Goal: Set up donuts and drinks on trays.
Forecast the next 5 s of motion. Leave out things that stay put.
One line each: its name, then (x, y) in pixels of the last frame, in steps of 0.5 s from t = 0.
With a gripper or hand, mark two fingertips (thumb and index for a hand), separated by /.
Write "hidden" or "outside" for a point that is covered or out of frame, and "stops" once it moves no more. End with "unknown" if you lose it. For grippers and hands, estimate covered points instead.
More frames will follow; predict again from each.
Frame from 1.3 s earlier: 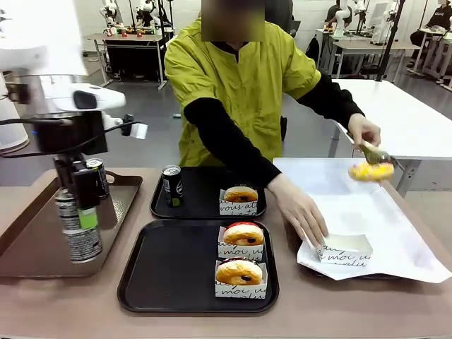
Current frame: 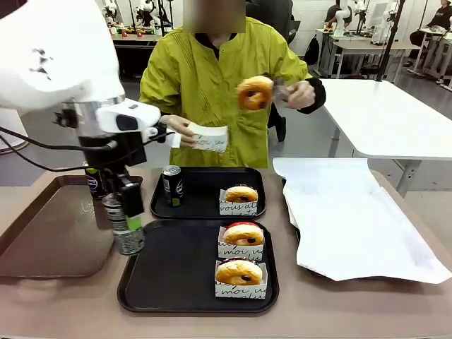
Pepsi can: (124, 224) (138, 229) (153, 234) (154, 239) stops
yellow glazed donut: (255, 93) (230, 104) (206, 114) (216, 139) (236, 164) (239, 170) stops
white paper box with lettering: (208, 138) (206, 134) (204, 131) (219, 152) (238, 176) (241, 181) stops
metal tongs: (280, 91) (260, 97) (240, 103) (286, 95) (315, 94) (310, 101) (296, 104) (287, 104) (290, 103) (292, 104) (294, 106)
hand on the left: (194, 124)/(195, 136) (191, 121)/(193, 132) (188, 119)/(191, 128) (203, 140)/(207, 148) (223, 163)/(227, 172) (206, 150)/(206, 160) outside outside outside outside outside
hand on the right: (286, 90)/(289, 102) (266, 97)/(269, 106) (246, 103)/(249, 109) (281, 102)/(288, 110) (301, 103)/(308, 108) (295, 110)/(302, 114) (281, 114)/(289, 118) (273, 115)/(281, 118) (275, 115)/(284, 118) (278, 116)/(287, 119) (279, 118)/(288, 122)
robot's left gripper: (135, 229)/(125, 216) (163, 237)/(151, 225) (166, 240)/(154, 229) (168, 240)/(150, 226) (170, 241)/(149, 223) (170, 235)/(149, 218) (159, 216)/(132, 198) (114, 187)/(81, 181) (101, 192)/(68, 187) (99, 187)/(65, 180) (29, 142)/outside

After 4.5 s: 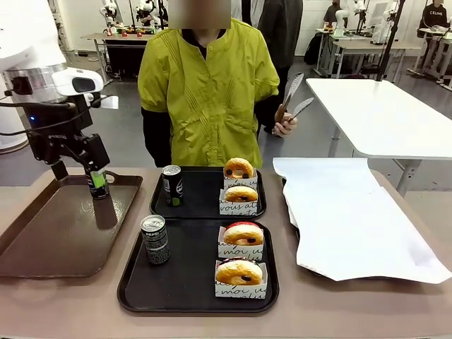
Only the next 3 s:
robot's left gripper: (99, 187)/(65, 180) (29, 142)/outside outside outside stops

